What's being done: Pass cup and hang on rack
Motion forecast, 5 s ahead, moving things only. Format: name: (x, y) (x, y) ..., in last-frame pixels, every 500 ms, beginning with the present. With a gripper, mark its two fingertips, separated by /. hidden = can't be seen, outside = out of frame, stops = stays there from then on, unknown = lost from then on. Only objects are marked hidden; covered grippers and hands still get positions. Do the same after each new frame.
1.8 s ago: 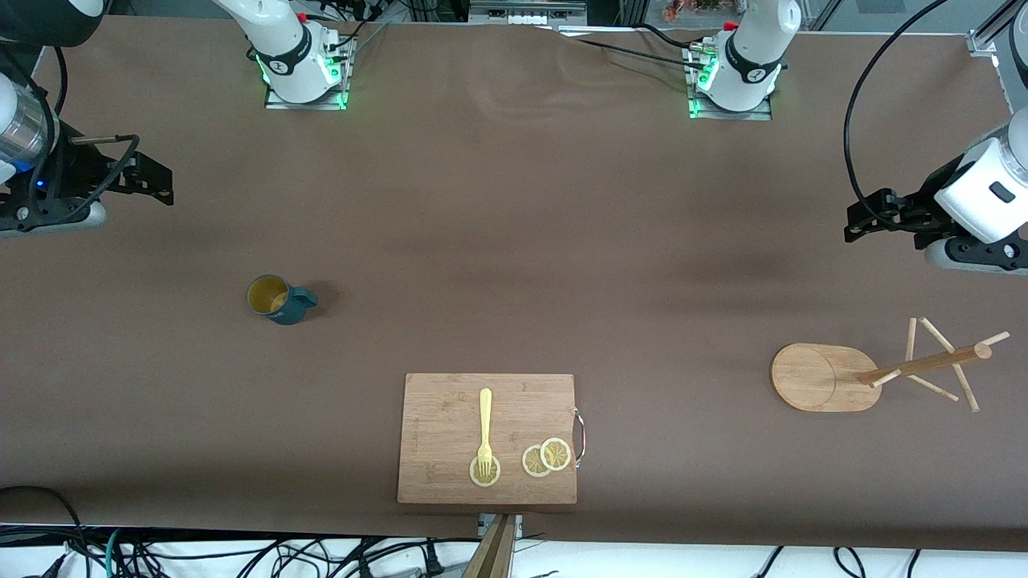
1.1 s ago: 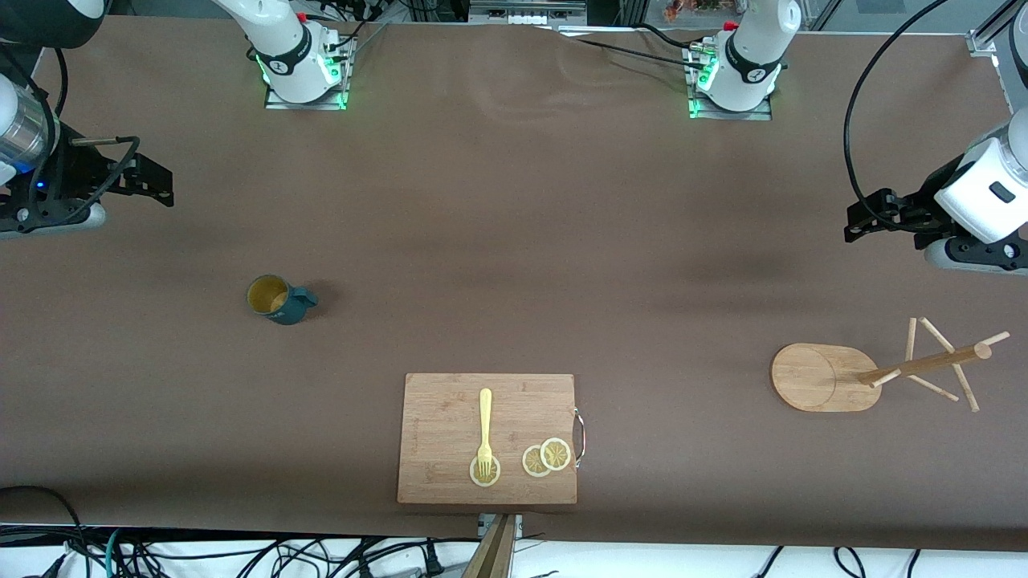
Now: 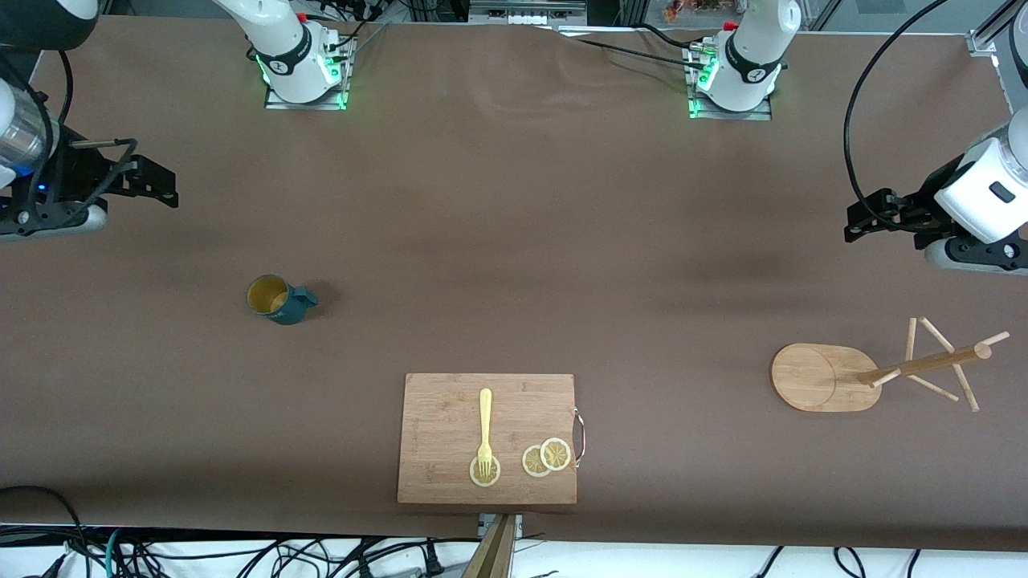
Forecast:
teal cup with yellow interior: (280, 300) (280, 300) (280, 300) (280, 300) (280, 300) (280, 300) (281, 300) (282, 300) (284, 300) (301, 295) (360, 278)
robot's right gripper: (106, 208)/(171, 201) (100, 208)/(160, 203) (116, 212)/(180, 205) (162, 211)/(218, 203) (188, 245)/(239, 236) (199, 283)/(245, 275) (212, 297)/(255, 289) (229, 305)/(260, 299) (252, 303)/(261, 301) (271, 299)/(273, 299) (317, 283)/(319, 283)

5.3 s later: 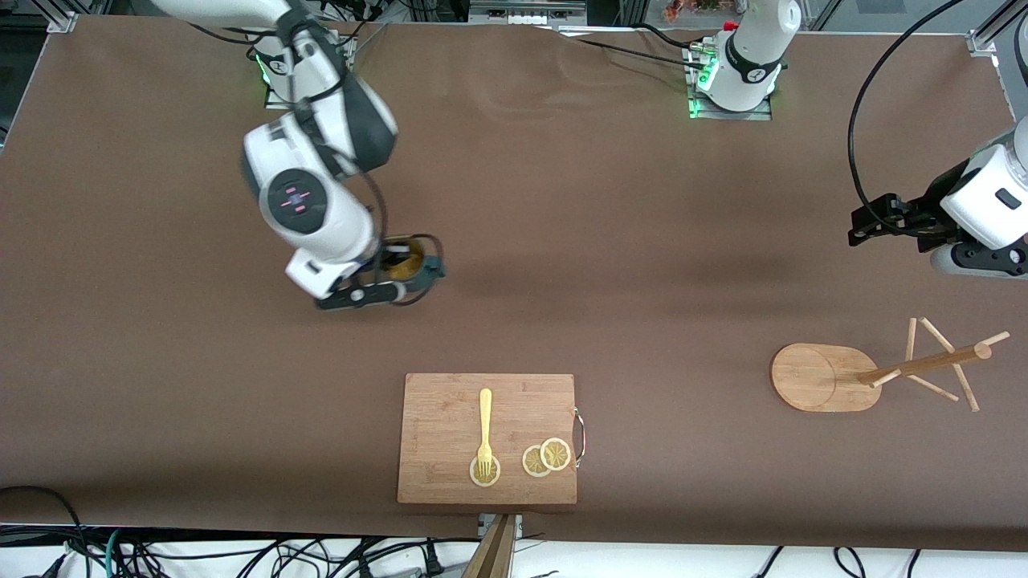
teal cup with yellow interior: (413, 263) (534, 239) (582, 240) stops
robot's left gripper: (852, 239)/(916, 244) (853, 246)/(916, 252) (832, 244)/(891, 249) (813, 239)/(870, 245) (790, 228)/(838, 252) (769, 236)/(798, 281) (736, 248)/(749, 297) (694, 245)/(698, 292) (645, 247)/(647, 288) (626, 235)/(625, 273) (607, 226)/(604, 262)
robot's right gripper: (378, 265)/(381, 265) (510, 239)/(512, 239) (560, 241)/(562, 240) (555, 246)/(557, 246) (552, 247)/(557, 246) (543, 248)/(566, 243) (476, 240)/(528, 238) (270, 226)/(328, 232) (156, 198)/(217, 195) (143, 202)/(204, 199) (135, 205)/(198, 201)

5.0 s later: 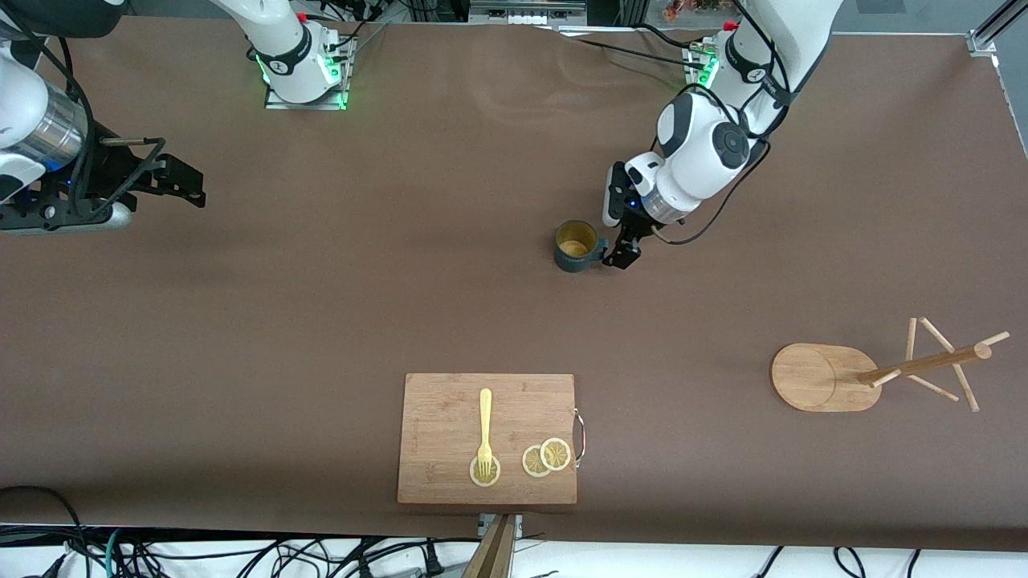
teal cup with yellow interior: (577, 246) (573, 243) (567, 239) (579, 248) (590, 257) (624, 253) (692, 242) (760, 227) (816, 224) (869, 247) (885, 280)
robot's left gripper: (609, 227)/(605, 263) (595, 218)/(591, 254) (591, 223)/(588, 249) (593, 237)/(592, 244) (613, 252)/(614, 260) (641, 241)/(643, 251) (711, 221)/(713, 232) (786, 194)/(787, 204) (825, 183)/(823, 191) (871, 212)/(866, 219) (885, 247)/(879, 254)

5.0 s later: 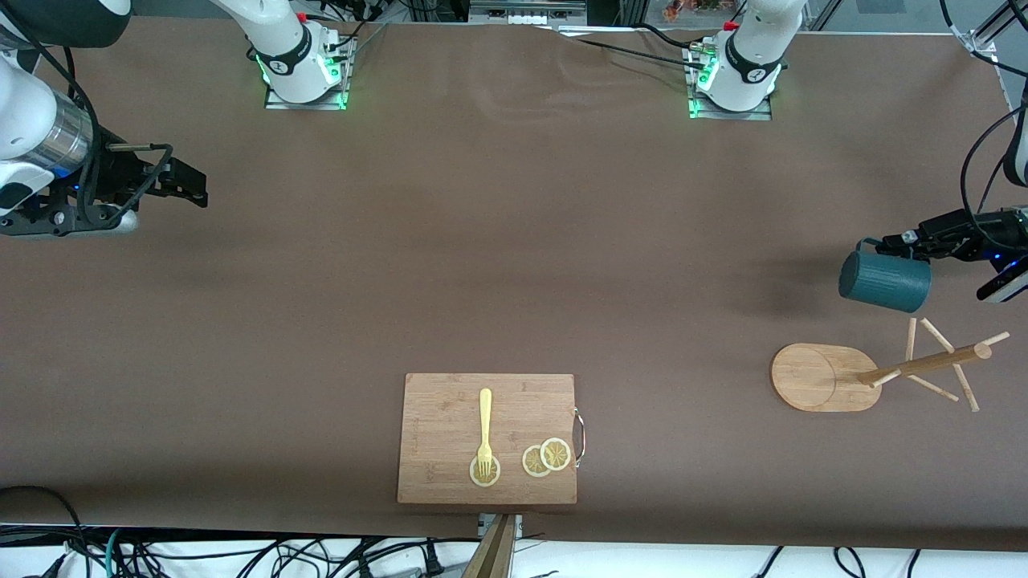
teal cup with yellow interior: (885, 279) (888, 290) (892, 300) (896, 308) (903, 306) (908, 308) (911, 316) (913, 321) stops
robot's left gripper: (885, 244)/(878, 251) (889, 267)/(882, 273) (890, 281)/(883, 287) (894, 272)/(887, 278) (900, 266)/(891, 272) (907, 274)/(898, 280) (909, 285)/(900, 291) (907, 289)/(898, 295) (908, 291)/(898, 297) (925, 282)/(888, 306) (931, 271)/(891, 298)

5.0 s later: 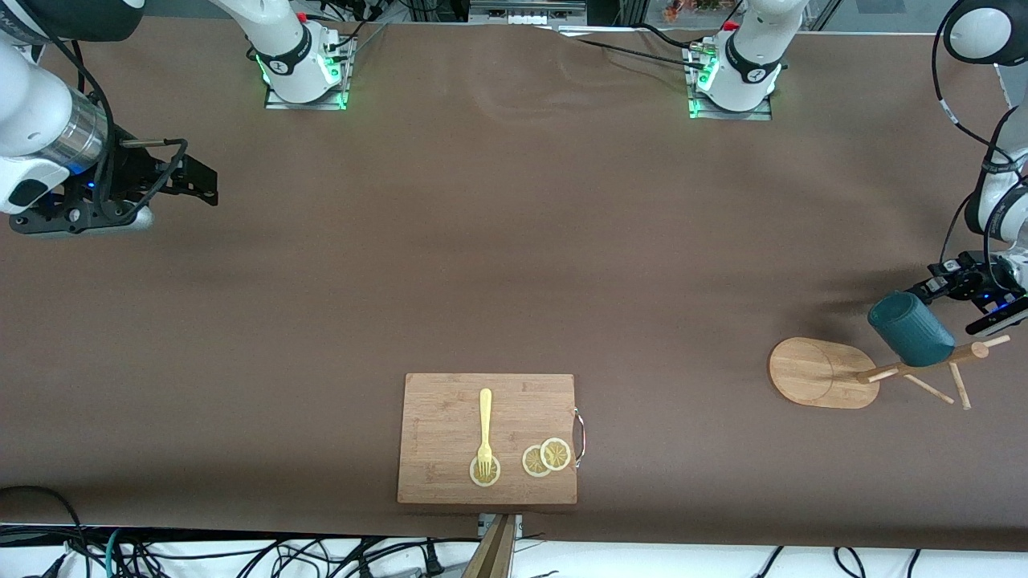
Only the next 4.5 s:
robot's left gripper: (931, 273)/(890, 300) (931, 245)/(894, 272) (946, 208)/(922, 238) (950, 210)/(949, 246) (908, 240)/(935, 280) (886, 256)/(940, 280) (895, 228)/(957, 244) (870, 202)/(930, 210) (868, 201)/(933, 209) (861, 206)/(925, 214)

